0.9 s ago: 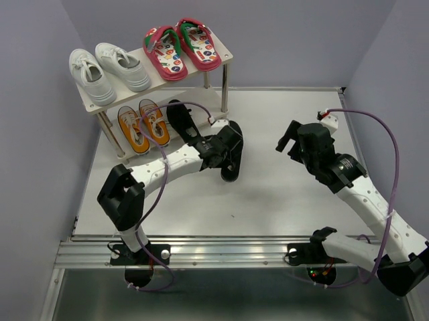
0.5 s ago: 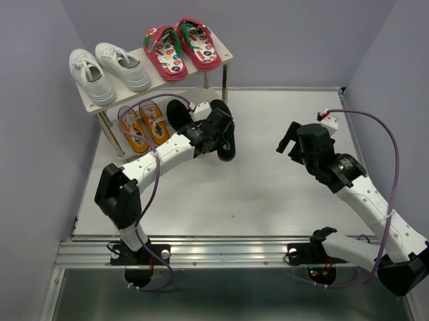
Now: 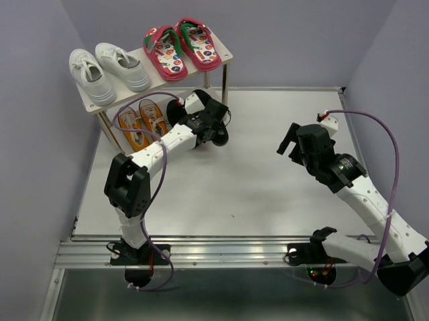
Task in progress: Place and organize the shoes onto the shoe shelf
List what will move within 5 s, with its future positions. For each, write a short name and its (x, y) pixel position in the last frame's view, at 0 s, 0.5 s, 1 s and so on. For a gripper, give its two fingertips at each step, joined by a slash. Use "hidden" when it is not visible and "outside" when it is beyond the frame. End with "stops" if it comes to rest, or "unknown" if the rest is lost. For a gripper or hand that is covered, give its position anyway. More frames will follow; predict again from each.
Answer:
black shoe: (211, 118) (204, 114) (201, 110) (203, 106) stops
robot's left gripper: (209, 131)/(209, 131) (200, 121)/(200, 121) (200, 123)/(200, 123) (201, 116)/(201, 116) (199, 116)/(211, 109) (208, 123)/(222, 117) (203, 128)/(220, 122) (192, 130)/(206, 126) (194, 129)/(196, 129) (190, 130)/(195, 129) (190, 125)/(190, 125)
robot's right gripper: (282, 143)/(305, 153) (283, 145)/(307, 155) (284, 146)/(308, 156) (284, 147)/(308, 157) (281, 147)/(305, 157) (278, 150)/(302, 160) (277, 152)/(300, 161) stops

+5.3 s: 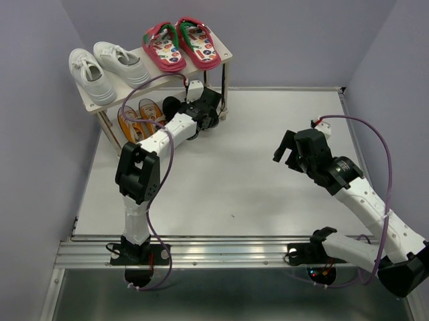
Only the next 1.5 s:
robot's left gripper: (188, 118)/(188, 118) (185, 122)/(191, 121) (184, 127)/(200, 125) (204, 143)/(222, 145)

